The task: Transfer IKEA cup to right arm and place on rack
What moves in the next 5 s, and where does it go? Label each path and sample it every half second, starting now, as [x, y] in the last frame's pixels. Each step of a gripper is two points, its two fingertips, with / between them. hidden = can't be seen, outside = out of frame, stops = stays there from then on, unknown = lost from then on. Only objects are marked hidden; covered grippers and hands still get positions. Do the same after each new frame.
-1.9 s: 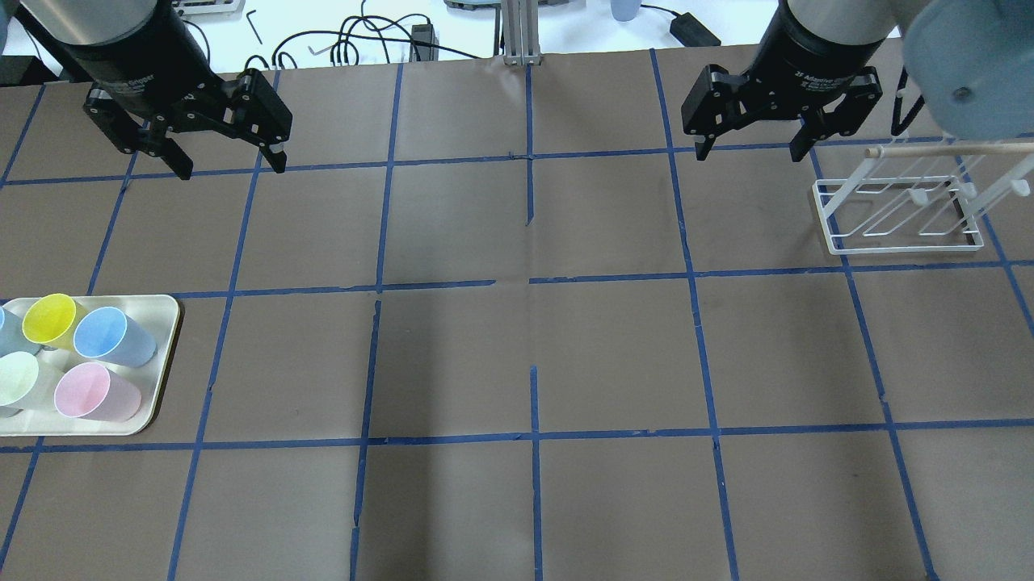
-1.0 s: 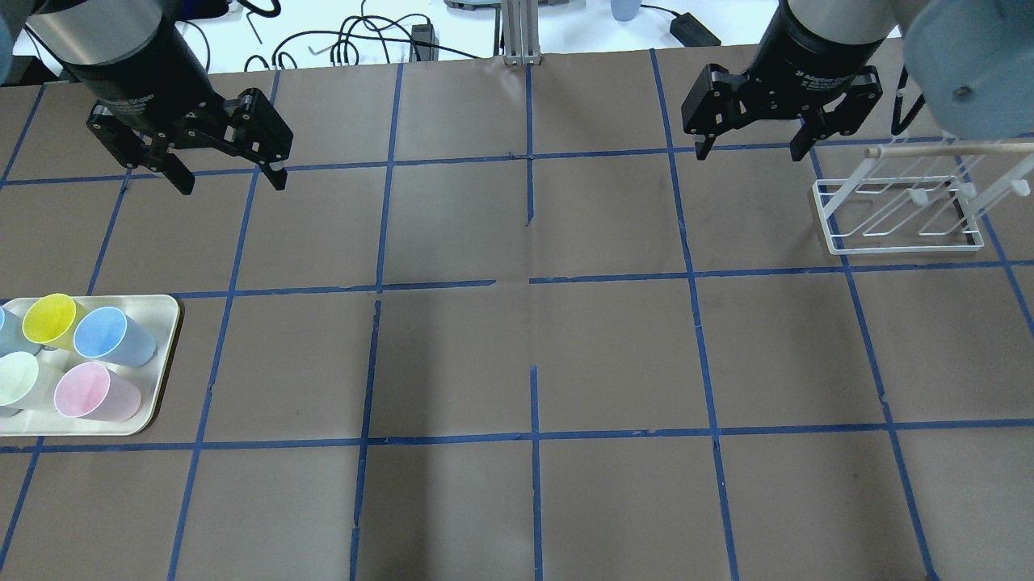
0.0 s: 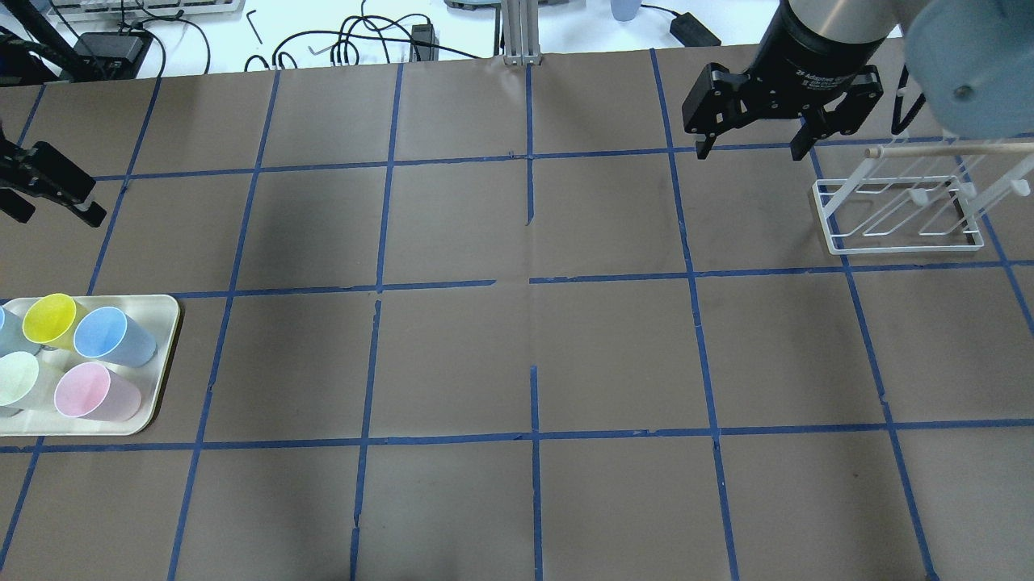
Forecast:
yellow plastic cup: [53, 321] [53, 321] [53, 321] [53, 321] [53, 321] [54, 321] [54, 322] [52, 324] [45, 319] [38, 290] [128, 204]
robot's left gripper: [31, 216]/[97, 220] outside/[44, 241] outside/[33, 268] [4, 263]/[42, 287] [20, 279]/[56, 304] [14, 294]/[50, 317] [24, 304]/[54, 324] [46, 316]/[52, 320] [38, 310]/[39, 311] [17, 259]/[18, 260] [106, 199]/[106, 199]
robot's right gripper: [705, 150]/[791, 153] [705, 151]/[791, 153] [705, 151]/[791, 153] [705, 151]/[791, 153] [705, 150]/[791, 152] [705, 150]/[791, 152] [705, 150]/[791, 152] [706, 149]/[792, 152] [706, 149]/[793, 151] [712, 144]/[799, 147] [760, 140]/[852, 156]

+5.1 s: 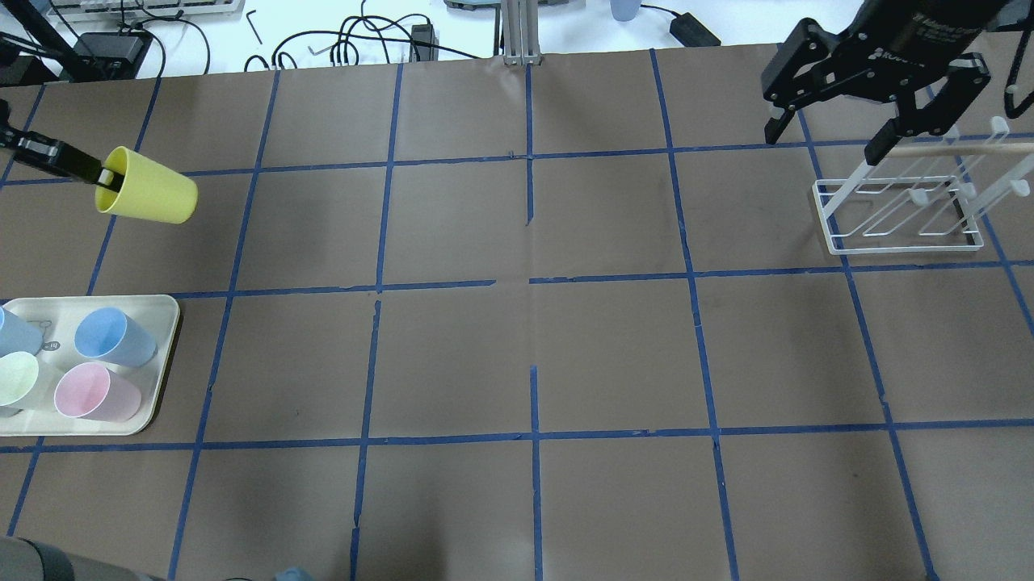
yellow plastic cup: [147, 187] [300, 133] [389, 111] [540, 108] [598, 119] [617, 115] [618, 115] [619, 115] [619, 115] [617, 111] [611, 106]
robot's left gripper: [136, 187]/[136, 187] [296, 145]/[296, 144] [432, 122]/[432, 121] [543, 130]/[543, 129] [599, 142]/[598, 140] [615, 139]/[614, 137] stops
robot's right gripper: [771, 139]/[862, 159] [792, 117]/[864, 168] [750, 93]/[799, 177] [712, 64]/[750, 166] [677, 63]/[714, 164] [650, 53]/[684, 155] [618, 54]/[655, 159] [617, 55]/[654, 160] [619, 51]/[656, 157] [616, 60]/[647, 151] [616, 62]/[643, 142]

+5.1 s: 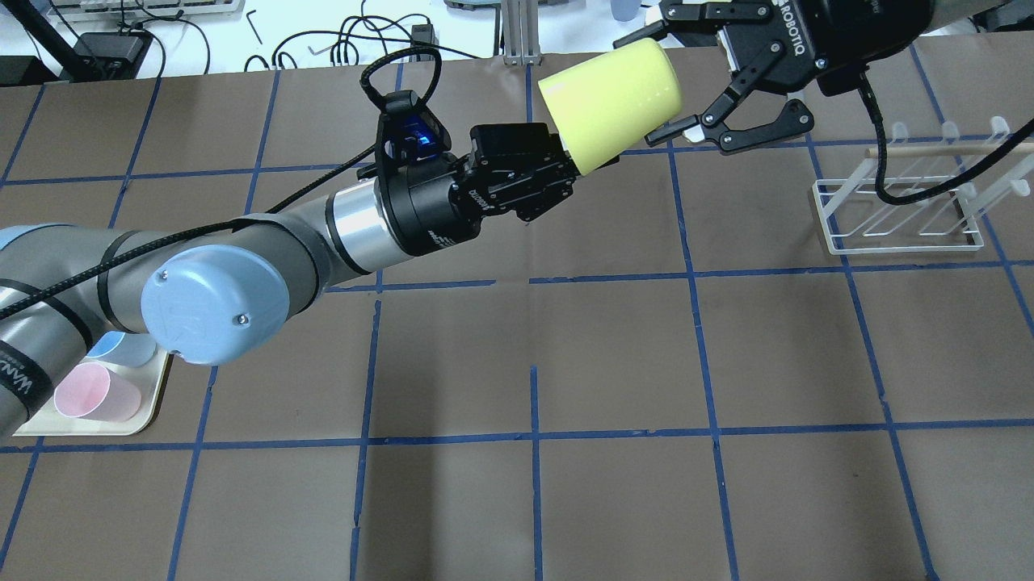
yellow plastic cup: [609, 105] [614, 95] [662, 104] [716, 116] [772, 128] [837, 144] [902, 159] [945, 183] [938, 189] [921, 195] [890, 210]
robot's left gripper: [618, 143]/[617, 137] [613, 158]/[601, 116] [575, 144]/[555, 91] [505, 177]/[493, 128] [441, 235]/[449, 202] [373, 264]/[410, 247] [275, 250]/[333, 250] [218, 196]/[292, 207] [197, 183]/[278, 193] [195, 177]/[280, 180] [195, 181]/[280, 181]
robot's right gripper: [617, 58]/[644, 139] [620, 48]/[648, 130] [665, 15]/[688, 95] [727, 54]/[762, 121] [818, 110]/[874, 141] [879, 105]/[941, 120] [890, 128]/[948, 131] [929, 165]/[985, 166] [921, 168]/[973, 169] [907, 174]/[956, 175] [889, 171]/[956, 172]

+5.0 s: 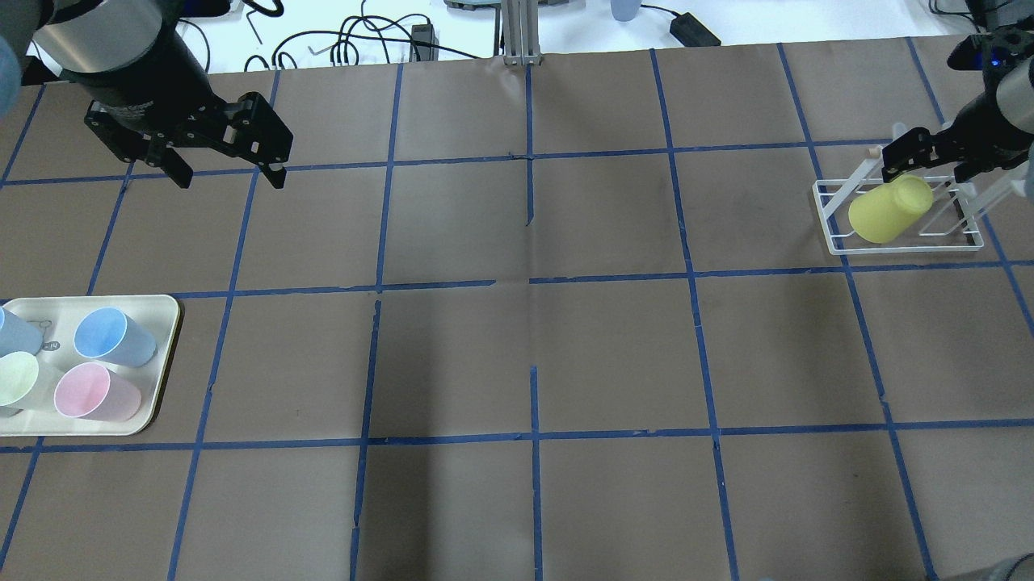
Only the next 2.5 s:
robot's right gripper: [889, 172]/[956, 173] [908, 148]/[979, 148] [968, 115]/outside [975, 133]/outside [811, 123]/[904, 115] [707, 120]/[799, 117]

